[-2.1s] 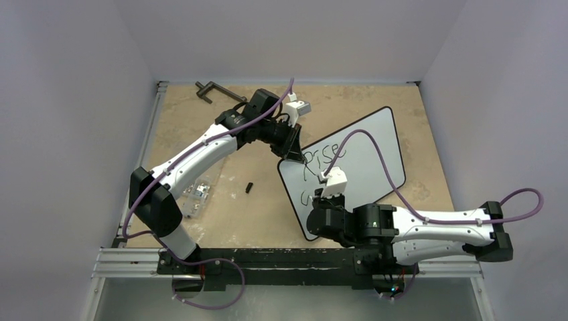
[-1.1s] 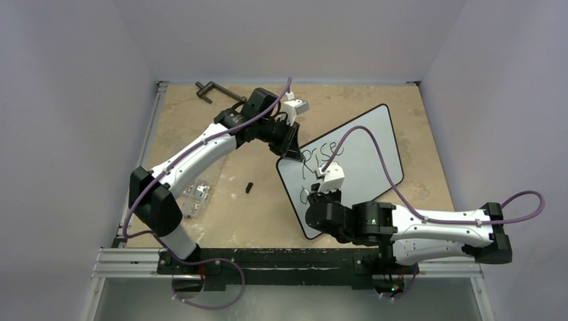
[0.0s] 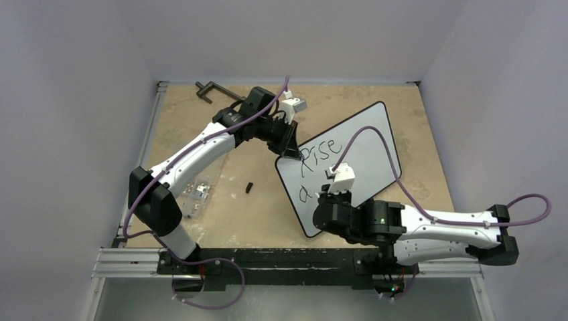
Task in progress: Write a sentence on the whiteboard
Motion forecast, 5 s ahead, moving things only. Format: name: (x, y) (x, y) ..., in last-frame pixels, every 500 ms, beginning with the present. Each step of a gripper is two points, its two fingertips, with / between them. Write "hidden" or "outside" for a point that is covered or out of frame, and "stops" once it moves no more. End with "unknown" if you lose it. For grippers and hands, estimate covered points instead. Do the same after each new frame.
white marker pen: (323, 200) (322, 186) (320, 178) (321, 182) (322, 187) (323, 193) (324, 199) (324, 196) (322, 188) (323, 187) (329, 190)
robot's right gripper: (321, 198)/(323, 197) (318, 182)/(321, 182) (315, 174)/(317, 174) (316, 177)/(319, 177) (318, 185)/(321, 185) (320, 193)/(322, 192) (322, 200)/(325, 200) (322, 188)/(324, 187) (318, 185)/(320, 185) (320, 185)/(322, 184) (327, 191)/(329, 190)

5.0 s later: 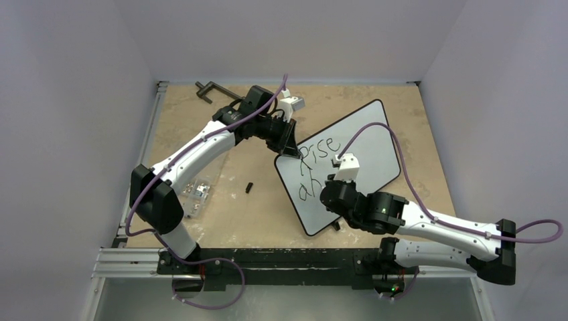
robot's right gripper: (327, 191)/(329, 191) (323, 195)/(326, 195) (319, 197)/(321, 196) (329, 186)/(331, 186) (334, 187)/(336, 187) (333, 186)/(335, 186) (333, 178)/(335, 178) (330, 179)/(332, 179) (329, 188)/(332, 188) (335, 189)/(337, 189) (331, 176)/(333, 175)

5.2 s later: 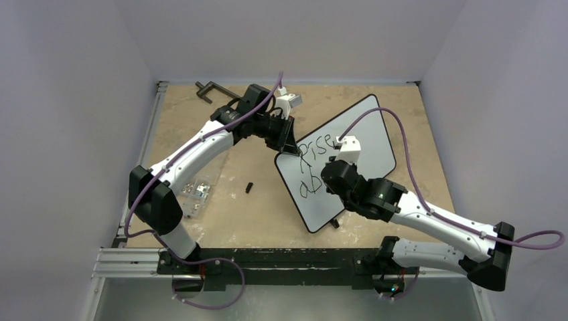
white marker pen: (331, 177) (335, 173) (342, 169) (338, 168) (340, 171) (342, 174) (344, 171) (348, 167) (352, 163) stops
robot's right gripper: (329, 173)/(332, 173) (333, 169)/(336, 169) (340, 165)/(342, 165) (334, 165)/(336, 165) (339, 177)/(341, 177) (340, 177)/(342, 177) (337, 165)/(340, 165) (337, 157)/(339, 157) (349, 158)/(351, 158) (345, 160)/(347, 160) (344, 162)/(347, 163)

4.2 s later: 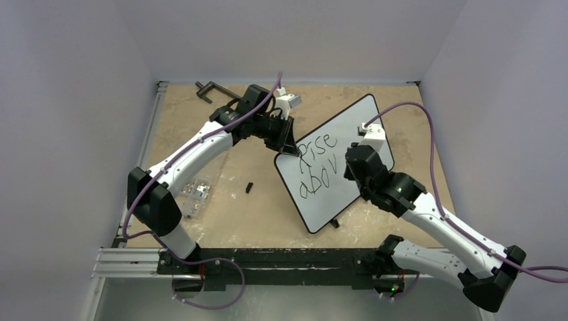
whiteboard: (335, 162) (335, 162) (335, 162) (335, 162) (335, 162) (334, 162) (334, 163) (333, 162) (326, 161) stops
robot's left gripper: (296, 152)/(297, 152) (296, 152)/(297, 152) (296, 152)/(297, 153) (295, 152)/(296, 153) (295, 152)/(296, 153) (295, 152)/(296, 153) (295, 152)/(296, 153) (295, 152)/(296, 153) (289, 151)/(290, 152) (282, 157)/(283, 158) (283, 156)/(284, 157)

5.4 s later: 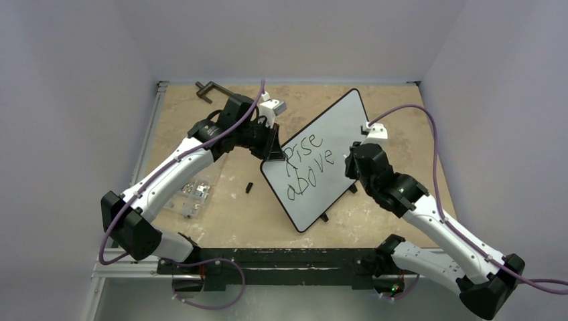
white marker pen: (353, 161) (349, 151) (348, 145) (349, 148) (351, 152) (350, 144) (346, 139) (346, 139) (349, 141) stops
robot's right gripper: (348, 159)/(351, 159) (344, 147)/(347, 148) (345, 141)/(347, 141) (345, 148)/(348, 148) (347, 154)/(350, 154) (347, 138)/(349, 138) (342, 136)/(344, 136) (342, 136)/(344, 136) (349, 135)/(351, 135) stops

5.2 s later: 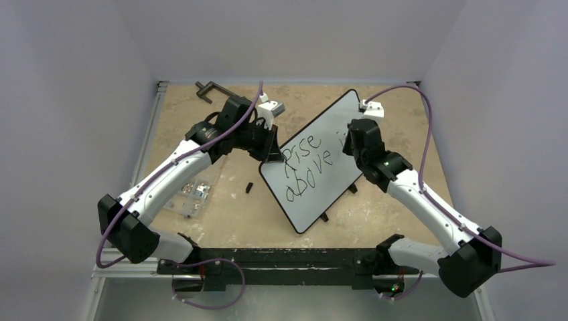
white marker pen: (352, 141) (354, 138) (356, 137) (356, 132) (354, 133) (354, 139) (356, 148) (356, 146) (352, 144) (345, 154) (340, 160)
robot's right gripper: (349, 138)/(351, 138) (352, 136)/(354, 136) (354, 135)/(357, 135) (352, 128)/(355, 128) (349, 127)/(351, 128) (349, 139)/(352, 139) (352, 150)/(354, 150) (355, 147)/(357, 147) (358, 140)/(360, 141) (351, 144)/(353, 144) (334, 166)/(336, 166)

